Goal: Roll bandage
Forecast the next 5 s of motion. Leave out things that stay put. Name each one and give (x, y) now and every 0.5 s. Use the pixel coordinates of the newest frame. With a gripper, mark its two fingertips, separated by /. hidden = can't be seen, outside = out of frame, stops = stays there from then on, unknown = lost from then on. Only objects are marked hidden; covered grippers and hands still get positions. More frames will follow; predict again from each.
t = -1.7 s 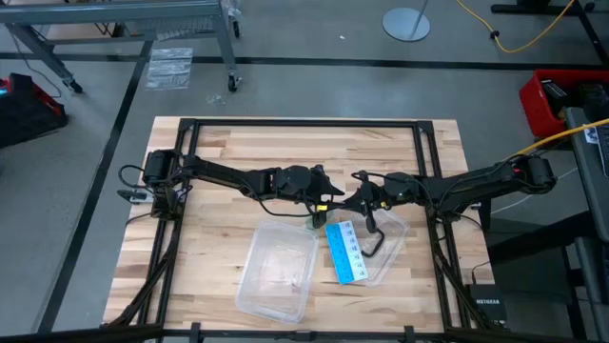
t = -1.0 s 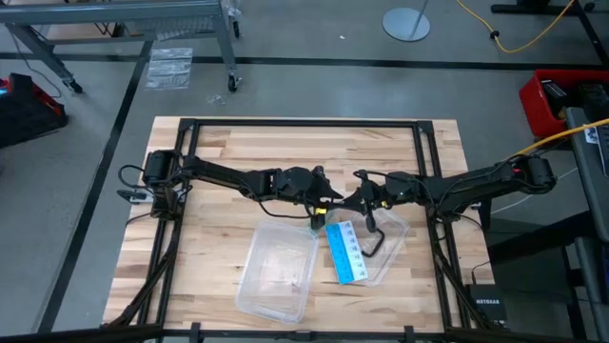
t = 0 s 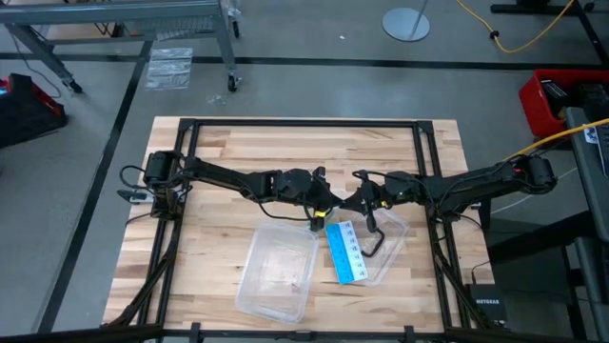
robot's left gripper: (345, 202)/(345, 202) (347, 199)/(347, 199) (344, 200)/(344, 200) (346, 199)/(346, 199) (346, 199)/(346, 199) (345, 196)/(345, 196) (345, 190)/(345, 190) (342, 186)/(343, 193) (342, 190)/(344, 199) stops

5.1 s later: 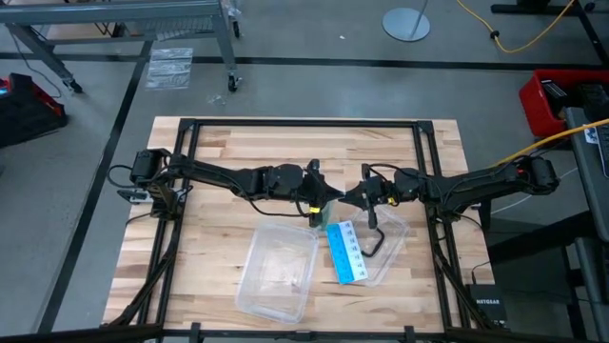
robot's left gripper: (343, 194)/(343, 195) (345, 194)/(345, 194) (348, 190)/(348, 190) (346, 192)/(346, 192) (344, 194)/(344, 194) (345, 195)/(345, 195) (346, 195)/(346, 195) (347, 194)/(347, 194) (348, 191)/(348, 191) (345, 182)/(348, 190) (342, 187)/(345, 197)

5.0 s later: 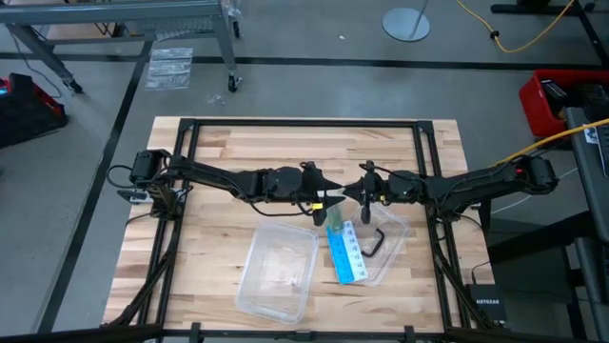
clear bag with green bandage: (334, 211) (333, 212) (341, 208) (338, 206) (334, 198) (336, 196) (336, 197) (334, 200) (332, 204) (325, 202) (321, 200)
robot's left gripper: (342, 187)/(345, 198) (343, 190)/(346, 200) (343, 181)/(347, 190) (345, 185)/(349, 194) (341, 175)/(347, 184) (340, 172)/(347, 180) (343, 180)/(349, 188) (342, 177)/(349, 185) (342, 175)/(349, 184) (341, 175)/(345, 180) (342, 180)/(342, 181)
robot's right gripper: (339, 190)/(339, 189) (339, 190)/(339, 189) (339, 192)/(340, 191) (342, 186)/(342, 185) (346, 178)/(346, 177) (345, 176)/(346, 175) (346, 176)/(346, 175) (344, 178)/(344, 177) (341, 179)/(342, 178) (338, 183)/(338, 182) (339, 186)/(339, 185)

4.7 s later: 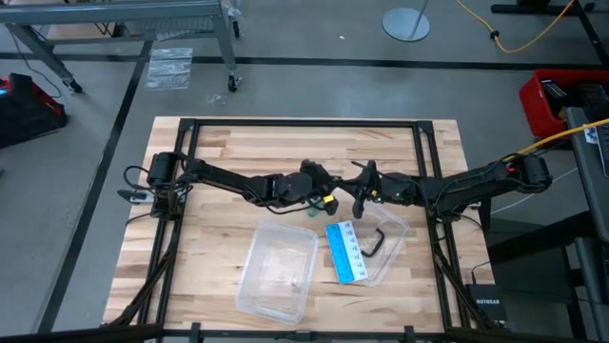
clear bag with green bandage: (322, 200) (321, 200) (321, 199) (321, 199) (320, 196) (314, 203) (304, 218) (287, 248) (279, 264) (279, 270) (285, 262)
clear plastic container: (278, 271) (278, 271) (278, 271) (278, 271) (278, 271) (278, 271) (278, 271) (278, 271) (278, 271) (278, 269) (283, 257)
robot's left gripper: (342, 179)/(343, 180) (343, 180)/(343, 180) (343, 176)/(343, 176) (343, 175)/(343, 175) (343, 171)/(343, 171) (336, 162)/(336, 162) (320, 194)/(320, 194) (306, 245)/(306, 245) (299, 253)/(299, 253) (304, 243)/(307, 248) (309, 221)/(311, 226)
robot's right gripper: (338, 185)/(338, 184) (339, 186)/(340, 185) (341, 189)/(342, 187) (346, 192)/(346, 190) (344, 191)/(345, 186) (344, 195)/(348, 184) stops

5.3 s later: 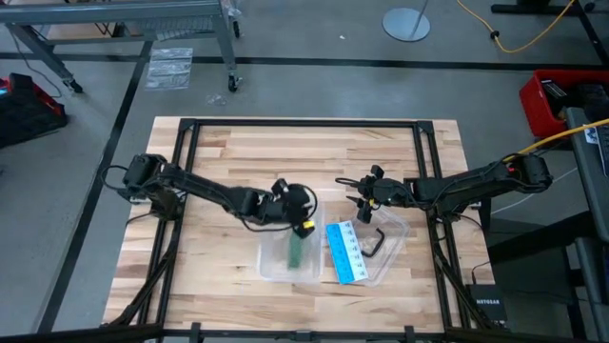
clear bag with green bandage: (294, 246) (300, 227) stops
clear plastic container: (290, 240) (298, 220) stops
robot's left gripper: (310, 202)/(313, 206) (313, 184)/(316, 187) (327, 189)/(329, 193) (328, 240)/(329, 245) (334, 257)/(334, 257) (333, 254)/(333, 254) (332, 253)/(332, 253) (331, 253)/(331, 253) stops
robot's right gripper: (347, 196)/(350, 186) (348, 192)/(352, 181) (354, 197)/(358, 187) (363, 225)/(362, 215) (366, 227)/(365, 218) (372, 243)/(371, 235) (374, 268)/(372, 259) (368, 300)/(367, 298) (362, 294)/(362, 294) (358, 299)/(358, 299) (356, 283)/(356, 283)

